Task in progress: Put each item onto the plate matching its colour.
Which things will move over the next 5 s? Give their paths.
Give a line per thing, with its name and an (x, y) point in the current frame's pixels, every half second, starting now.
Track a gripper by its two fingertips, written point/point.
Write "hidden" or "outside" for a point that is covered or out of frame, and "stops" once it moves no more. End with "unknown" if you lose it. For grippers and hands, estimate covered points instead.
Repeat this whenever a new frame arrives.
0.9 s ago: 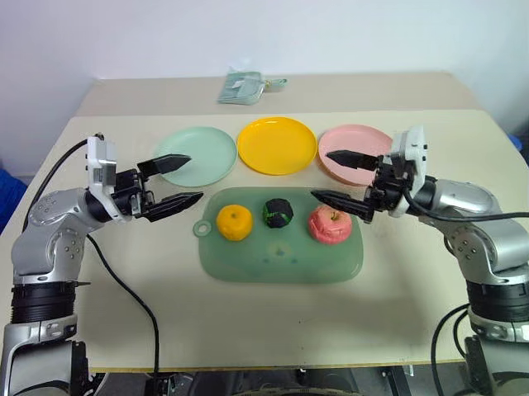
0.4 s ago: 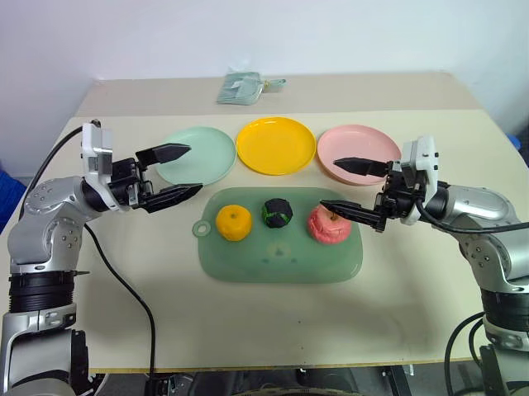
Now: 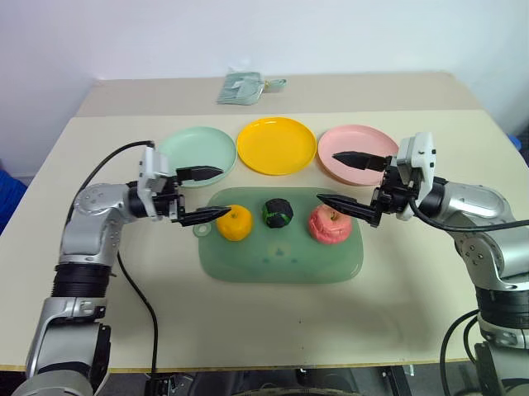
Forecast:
orange fruit: (234, 223) (234, 223) (235, 209) (237, 113) (274, 140) (290, 137) (306, 134) stops
dark mangosteen with green leaves: (278, 213) (278, 213) (278, 213) (282, 213) (278, 213) (280, 212) (282, 212) (258, 185) (229, 150) (197, 135) (196, 153)
left gripper: (224, 171)/(231, 209) (234, 191)/(239, 228) (234, 191)/(243, 223) (226, 100)/(253, 115) (255, 120)/(282, 137) (267, 149)/(284, 176) (279, 177)/(286, 215) (255, 164)/(265, 190) (223, 137)/(241, 151) (188, 123)/(213, 128) (194, 132)/(222, 141)
right gripper: (332, 156)/(316, 196) (330, 173)/(317, 215) (333, 163)/(318, 205) (359, 115)/(328, 143) (359, 121)/(328, 150) (344, 139)/(320, 173) (330, 157)/(312, 195) (332, 148)/(311, 185) (334, 132)/(309, 167) (320, 132)/(296, 168) (311, 151)/(293, 188)

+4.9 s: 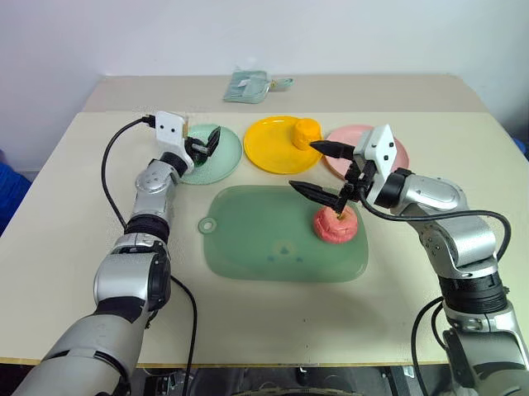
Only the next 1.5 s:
pinkish red apple: (334, 224) (331, 222) (326, 205) (338, 172)
left gripper: (187, 122)/(220, 126) (222, 173)/(229, 202) (241, 178)/(242, 217) (238, 160)/(248, 196)
right gripper: (308, 144)/(288, 181) (323, 179)/(309, 216) (330, 182)/(316, 214) (346, 151)/(323, 175)

